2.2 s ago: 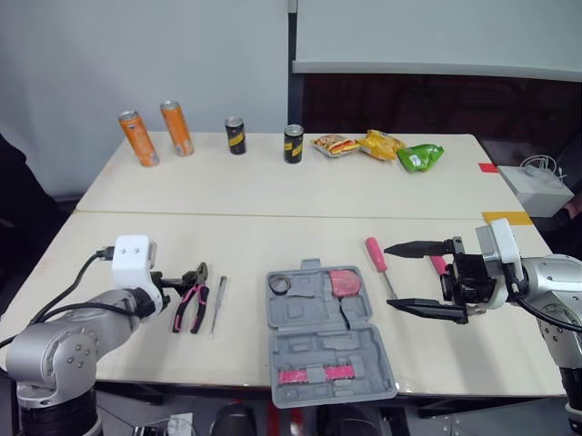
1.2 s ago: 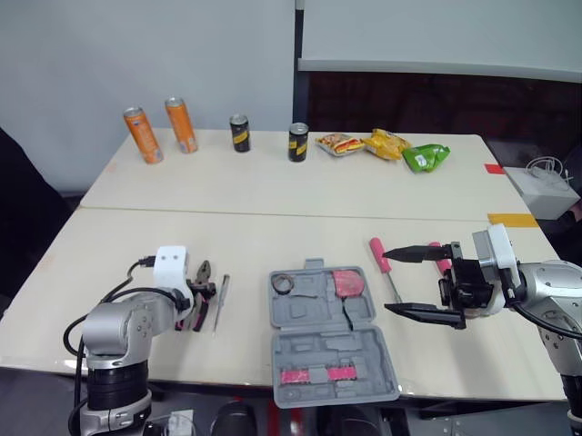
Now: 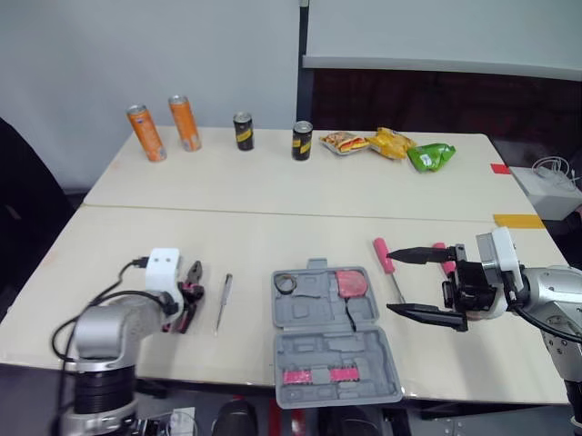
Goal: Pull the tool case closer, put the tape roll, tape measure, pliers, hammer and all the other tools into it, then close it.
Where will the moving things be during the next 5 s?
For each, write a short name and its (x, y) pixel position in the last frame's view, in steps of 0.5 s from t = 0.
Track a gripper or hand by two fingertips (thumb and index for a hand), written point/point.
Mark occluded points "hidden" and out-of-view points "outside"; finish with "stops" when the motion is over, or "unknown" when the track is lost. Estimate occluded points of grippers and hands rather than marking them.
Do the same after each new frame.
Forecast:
pink and black pliers: (186, 297) (230, 266) (255, 261) (276, 262) (294, 264) (304, 270) (327, 278) (334, 285) (325, 291) (310, 301) (306, 304)
left gripper: (180, 291)/(202, 292) (230, 256)/(236, 280) (258, 251)/(260, 279) (281, 255)/(281, 280) (300, 258)/(299, 282) (304, 259)/(302, 286) (285, 250)/(288, 295) (216, 275)/(221, 321) (195, 272)/(205, 318) (196, 272)/(206, 316) (193, 278)/(202, 321)
right gripper: (386, 255)/(386, 305) (386, 245)/(380, 293) (363, 248)/(356, 287) (334, 256)/(327, 283) (311, 263)/(306, 280) (322, 270)/(316, 284) (351, 275)/(346, 291) (359, 280)/(356, 291) (344, 284)/(343, 292) (329, 295)/(329, 303) (322, 294)/(321, 306)

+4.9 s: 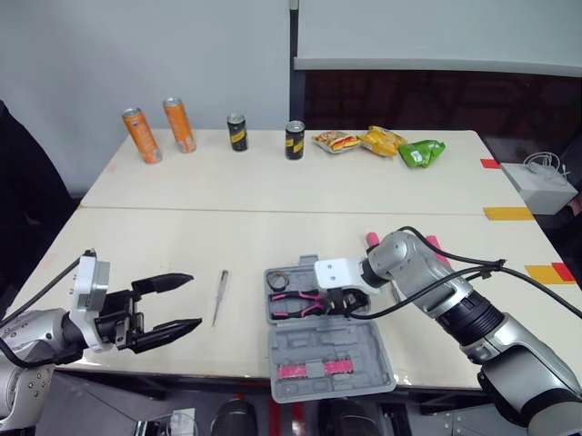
left gripper: (194, 277)/(203, 320) (189, 284)/(198, 326) (195, 288)/(206, 328) (197, 289)/(209, 329) (202, 291)/(214, 329) (206, 294)/(221, 329) (203, 298)/(220, 331) (195, 305)/(214, 335) (208, 311)/(224, 334) (235, 316)/(245, 330) (261, 321)/(266, 326)
right gripper: (326, 300)/(326, 309) (306, 272)/(304, 295) (307, 283)/(310, 287) (307, 293)/(310, 297) (307, 296)/(310, 300) (328, 285)/(327, 293) (380, 278)/(370, 297) (435, 296)/(414, 324) (438, 305)/(418, 331) (407, 310)/(395, 326) (376, 314)/(371, 321)

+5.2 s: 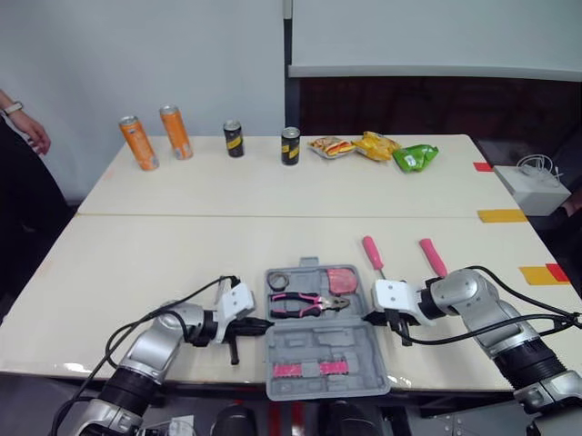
pink and black pliers: (308, 304) (307, 290) (307, 280) (310, 277) (313, 276) stops
gray tool case: (324, 329) (321, 312) (320, 301) (322, 298) (324, 299) stops
left gripper: (272, 322)/(275, 324) (271, 305)/(274, 307) (272, 294)/(275, 295) (276, 290)/(278, 291) (265, 286)/(270, 291) (243, 282)/(253, 294) (157, 329)/(185, 348) (169, 307)/(194, 329) (184, 287)/(204, 313) (193, 277)/(205, 307) (202, 260)/(198, 299)
right gripper: (364, 316)/(362, 319) (359, 302)/(357, 304) (358, 292)/(356, 294) (360, 289)/(359, 292) (379, 288)/(374, 295) (413, 285)/(403, 302) (517, 345)/(483, 368) (485, 318)/(458, 347) (420, 274)/(409, 316) (386, 262)/(382, 310) (377, 263)/(374, 312)
human hand: (29, 143)/(37, 153) (31, 144)/(40, 154) (34, 143)/(42, 154) (38, 141)/(46, 151) (37, 136)/(45, 145) (35, 126)/(44, 135) (31, 128)/(40, 138) (33, 131)/(43, 141) (38, 134)/(47, 144) stops

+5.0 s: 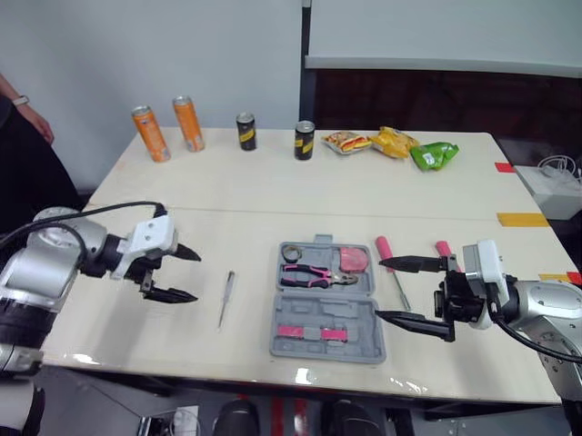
clear tester screwdriver: (226, 300) (228, 298) (230, 297) (232, 296) (232, 296) (207, 312) (223, 305) (240, 297) stops
left gripper: (202, 260)/(198, 299) (218, 269)/(208, 294) (233, 278)/(217, 290) (240, 285)/(224, 288) (234, 288)/(226, 291) (206, 310)/(202, 314) (224, 302)/(221, 307) (243, 295)/(241, 300) (243, 294)/(243, 300) (239, 296)/(241, 302) (240, 296)/(246, 302)
right gripper: (377, 263)/(374, 312) (379, 264)/(374, 312) (381, 266)/(374, 313) (383, 267)/(375, 313) (387, 265)/(377, 312) (387, 275)/(384, 327) (389, 287)/(389, 343) (391, 298)/(394, 358) (398, 295)/(400, 353) (407, 288)/(406, 343) (412, 288)/(410, 342)
human hand: (41, 135)/(50, 144) (47, 133)/(56, 142) (53, 131)/(61, 140) (58, 131)/(66, 140) (64, 134)/(71, 143) (60, 131)/(69, 140) (59, 129)/(67, 138) (58, 128)/(66, 137) (56, 128)/(64, 137) (54, 129)/(62, 138) (50, 131)/(59, 140)

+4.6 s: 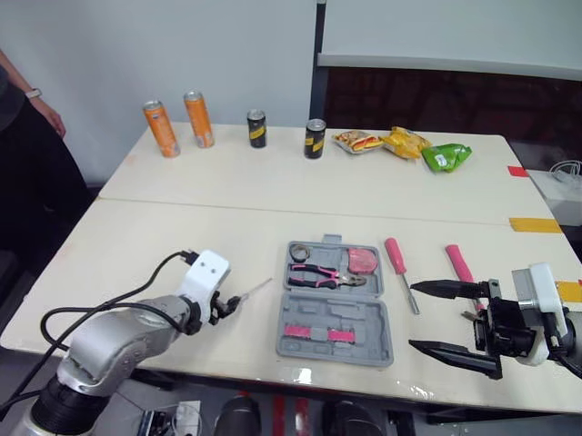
clear tester screwdriver: (246, 295) (243, 296) (244, 295) (244, 293) (241, 292) (250, 285) (279, 278) (305, 290) (326, 300) stops
left gripper: (238, 296)/(240, 302) (240, 296)/(245, 302) (238, 295)/(244, 302) (238, 292)/(244, 299) (238, 291)/(243, 296) (251, 284)/(254, 288) (281, 278)/(282, 283) (306, 288)/(305, 293) (327, 297)/(324, 302) stops
right gripper: (409, 286)/(407, 341) (413, 288)/(411, 342) (416, 287)/(413, 344) (415, 287)/(412, 345) (413, 287)/(410, 343) (424, 287)/(417, 341) (444, 290)/(433, 344) (452, 295)/(439, 348) (459, 299)/(443, 352) (463, 302)/(446, 355) (470, 301)/(452, 354)
human hand: (54, 129)/(62, 138) (51, 132)/(59, 141) (54, 135)/(63, 144) (57, 136)/(66, 145) (54, 136)/(63, 145) (54, 135)/(62, 144) (60, 132)/(68, 141) (61, 131)/(70, 141) stops

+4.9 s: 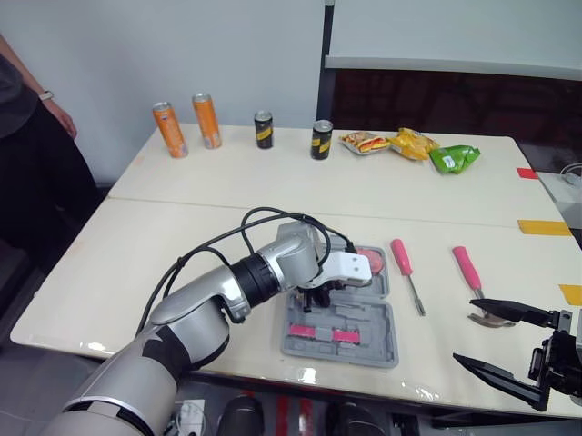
pink and black pliers: (331, 279) (332, 272) (332, 272) (331, 272) (329, 274) (324, 274) (322, 272) (323, 273) (322, 273) stops
clear tester screwdriver: (329, 303) (329, 297) (329, 297) (328, 297) (325, 299) (321, 299) (319, 298) stops
gray tool case: (340, 303) (337, 298) (337, 298) (337, 298) (334, 300) (330, 298) (329, 297) stops
left gripper: (329, 301)/(326, 306) (320, 290)/(316, 295) (323, 283)/(322, 287) (325, 288)/(325, 291) (323, 295)/(323, 298) (301, 267)/(302, 270) (245, 271)/(258, 282) (192, 299)/(217, 320) (208, 278)/(230, 304) (253, 258)/(265, 297) (278, 253)/(284, 302)
right gripper: (469, 301)/(452, 354) (471, 301)/(454, 353) (463, 299)/(446, 349) (460, 298)/(442, 346) (459, 298)/(440, 346) (435, 273)/(411, 310) (449, 286)/(420, 314) (489, 323)/(457, 348) (489, 300)/(457, 320) (476, 259)/(441, 273) (485, 273)/(451, 281)
human hand: (65, 131)/(74, 140) (65, 130)/(74, 139) (66, 130)/(74, 139) (65, 130)/(73, 140) (66, 138)/(75, 147) (56, 139)/(64, 148) (49, 137)/(58, 146) (50, 137)/(59, 146) (48, 139)/(56, 148) (43, 152)/(53, 160) (20, 188)/(35, 193)

